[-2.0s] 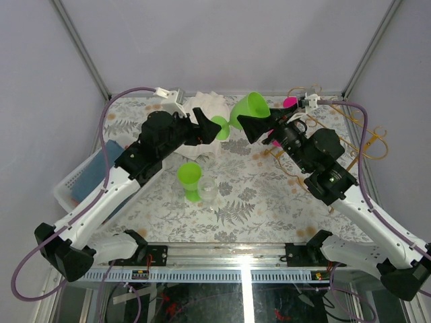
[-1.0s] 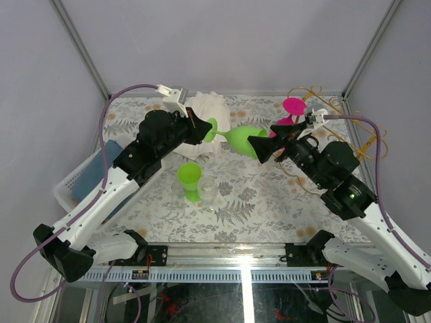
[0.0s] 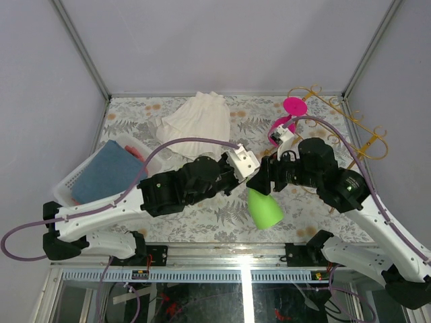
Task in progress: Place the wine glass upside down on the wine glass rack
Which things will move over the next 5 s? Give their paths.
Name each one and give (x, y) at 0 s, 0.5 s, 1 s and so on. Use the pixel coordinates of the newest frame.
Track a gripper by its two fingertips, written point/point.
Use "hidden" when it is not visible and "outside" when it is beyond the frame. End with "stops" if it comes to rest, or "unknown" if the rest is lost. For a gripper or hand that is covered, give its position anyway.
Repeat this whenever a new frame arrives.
green plastic wine glass: (261, 201) (259, 199) (258, 197) (261, 193) (270, 182) (280, 164) (285, 154) (290, 145) (297, 141) (300, 137) (301, 139)
robot's left gripper: (247, 168)/(248, 168) (247, 167)/(247, 167) (245, 161)/(247, 164) (237, 146)/(246, 155) (231, 118)/(242, 125) (212, 102)/(230, 107) (205, 112)/(228, 119) stops
robot's right gripper: (247, 184)/(257, 176) (245, 183)/(246, 182) (245, 177)/(245, 177) (257, 176)/(257, 176) (268, 171)/(268, 171) (282, 156)/(282, 156) (286, 145)/(286, 145) (293, 137)/(293, 137) (302, 133)/(302, 133) (307, 127)/(307, 127) (309, 128)/(309, 128)

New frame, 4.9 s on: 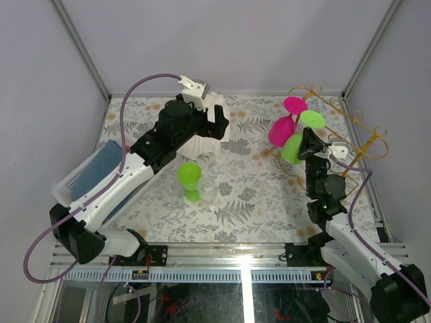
robot's left gripper: (203, 112)/(227, 120) (202, 112)/(227, 120) (202, 112)/(226, 119) (201, 112)/(226, 119) (200, 111)/(225, 118) (199, 110)/(224, 118) (189, 109)/(216, 114) (164, 106)/(193, 105) stops
robot's right gripper: (308, 128)/(308, 128) (309, 129)/(311, 130) (304, 134)/(315, 135) (299, 147)/(316, 147) (281, 166)/(297, 161) (261, 181)/(273, 172) (259, 170)/(270, 162) (262, 163)/(269, 156) (269, 159)/(274, 153) (274, 155)/(275, 153) (274, 152)/(274, 151)

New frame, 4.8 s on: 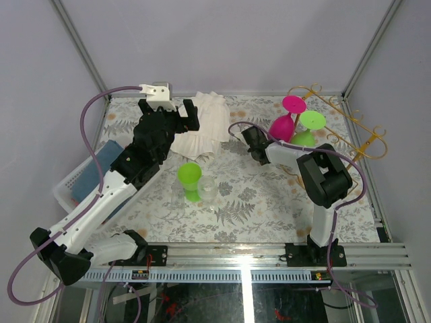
green plastic wine glass: (305, 136) (301, 128) (293, 122) (280, 122) (277, 123) (275, 123) stops
pink plastic wine glass: (285, 122) (280, 117) (271, 113) (257, 114) (255, 114) (251, 118) stops
gold wire glass rack: (327, 139) (320, 129) (308, 120) (291, 115) (289, 115) stops
robot's left gripper: (166, 106)/(195, 106) (163, 106)/(191, 105) (153, 103)/(182, 100) (153, 103)/(181, 100) (154, 103)/(182, 100) (155, 103)/(183, 100) (156, 103)/(184, 100) (157, 103)/(185, 100) (164, 106)/(191, 104) (171, 127)/(197, 127) (171, 133)/(197, 131)
robot's right gripper: (274, 153)/(274, 152) (269, 149)/(269, 148) (256, 148)/(256, 147) (241, 151)/(241, 151) (238, 157)/(239, 149) (242, 158)/(245, 149) (247, 169)/(251, 160) (250, 181)/(255, 171) (248, 185)/(260, 176) (247, 199)/(263, 190) (248, 205)/(265, 198)

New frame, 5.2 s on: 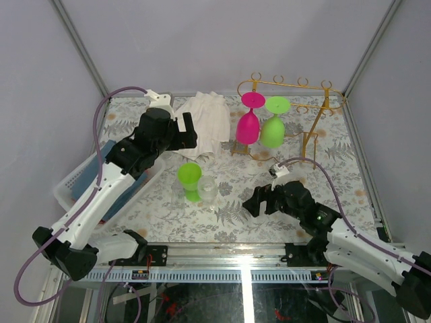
clear wine glass: (209, 192) (209, 192) (209, 192) (208, 192) (209, 191) (220, 193) (237, 191) (258, 188) (268, 180) (274, 176) (275, 176)
robot's left gripper: (169, 136)/(195, 134) (164, 141)/(190, 140) (160, 140)/(186, 140) (157, 141)/(184, 141) (156, 140)/(183, 141) (156, 138)/(182, 139) (169, 133)/(195, 137) (208, 155)/(229, 163) (223, 166)/(243, 174) (233, 173)/(248, 178) (244, 178)/(250, 180)
robot's right gripper: (243, 204)/(260, 197) (217, 216)/(233, 201) (203, 205)/(218, 188) (194, 194)/(211, 178) (196, 192)/(210, 179) (209, 195)/(222, 181) (225, 198)/(238, 183) (242, 189)/(258, 176) (254, 178)/(270, 167) (261, 174)/(275, 162) (261, 174)/(275, 161)

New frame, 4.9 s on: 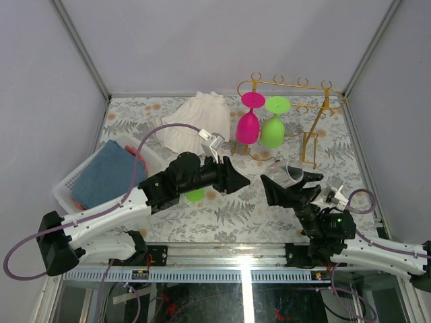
clear wine glass: (275, 176) (273, 177) (272, 178) (270, 180) (268, 183) (264, 186) (256, 183) (246, 179) (237, 176) (241, 188) (245, 196)
robot's left gripper: (243, 177)/(250, 180) (246, 178)/(249, 179) (242, 174)/(244, 175) (240, 171)/(241, 171) (236, 168)/(237, 168) (234, 166)/(235, 167) (229, 165)/(230, 165) (221, 156)/(222, 156) (213, 145)/(214, 145) (225, 155)/(226, 155) (234, 161)/(234, 162)
robot's right gripper: (262, 174)/(275, 161) (260, 175)/(274, 161) (258, 177)/(272, 163) (257, 180)/(272, 165) (256, 185)/(269, 169) (254, 191)/(270, 174) (255, 196)/(270, 178) (260, 198)/(276, 180) (279, 188)/(295, 174) (251, 184)/(266, 173) (239, 174)/(248, 169)

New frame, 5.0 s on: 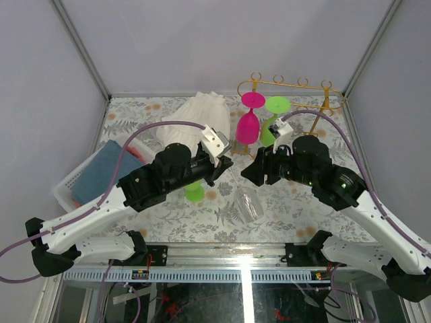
clear wine glass: (245, 196) (246, 198) (246, 199) (248, 199) (261, 185) (269, 175) (284, 160) (310, 145) (306, 143) (300, 141) (309, 138)
robot's left gripper: (233, 161)/(234, 162) (236, 162)/(237, 163) (236, 163)/(237, 164) (234, 159)/(239, 165) (233, 136)/(246, 148) (217, 118)/(232, 124) (213, 119)/(228, 125) (209, 119)/(225, 124) (203, 117)/(219, 121) stops
robot's right gripper: (241, 173)/(251, 168) (233, 183)/(238, 179) (235, 186)/(236, 185) (237, 184)/(237, 184) (255, 178)/(255, 178) (262, 171)/(262, 171) (281, 150)/(281, 150) (311, 141)/(311, 141) (318, 142)/(318, 142) (298, 139)/(298, 139) (312, 130)/(312, 130)

